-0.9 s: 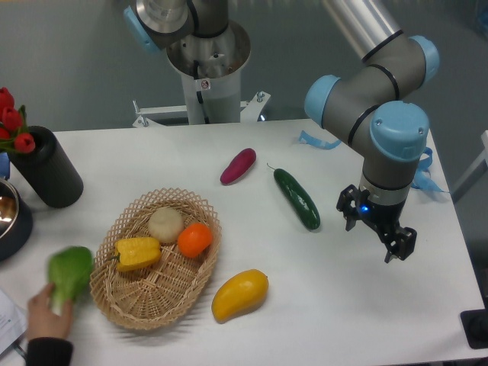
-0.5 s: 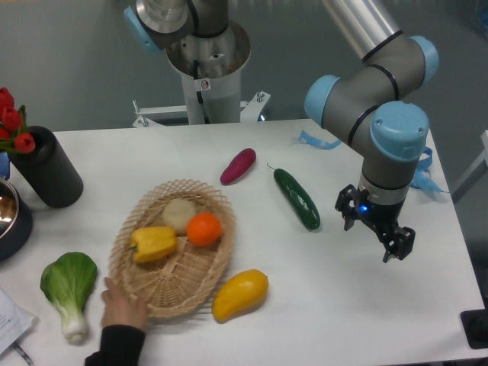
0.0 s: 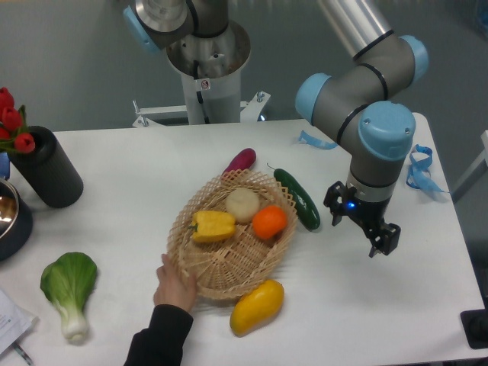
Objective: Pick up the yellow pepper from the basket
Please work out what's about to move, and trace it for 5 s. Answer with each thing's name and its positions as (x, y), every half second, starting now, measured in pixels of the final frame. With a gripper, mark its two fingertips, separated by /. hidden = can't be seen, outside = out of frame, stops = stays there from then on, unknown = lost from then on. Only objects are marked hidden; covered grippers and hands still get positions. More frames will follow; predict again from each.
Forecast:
wicker basket: (232, 235) (243, 229) (249, 226) stops
yellow pepper: (213, 226) (224, 221) (229, 219) (229, 219) (229, 219) (229, 219) (230, 219) (243, 224) (255, 229) (279, 238) (308, 250)
orange fruit: (270, 222) (280, 215) (284, 212) stops
round beige bun: (242, 204) (252, 199) (256, 196) (256, 196) (256, 196) hidden hidden hidden hidden (256, 196) (256, 196)
green cucumber: (297, 198) (305, 195) stops
gripper: (373, 253)/(339, 225) (356, 244)/(322, 217) (319, 242)/(287, 214) (274, 223)/(248, 193) (261, 227)/(239, 196) (258, 233)/(236, 202) (254, 231)/(236, 205) (246, 220)/(243, 216) (257, 220)/(255, 218) (297, 228)/(296, 227) (339, 245)/(338, 245)

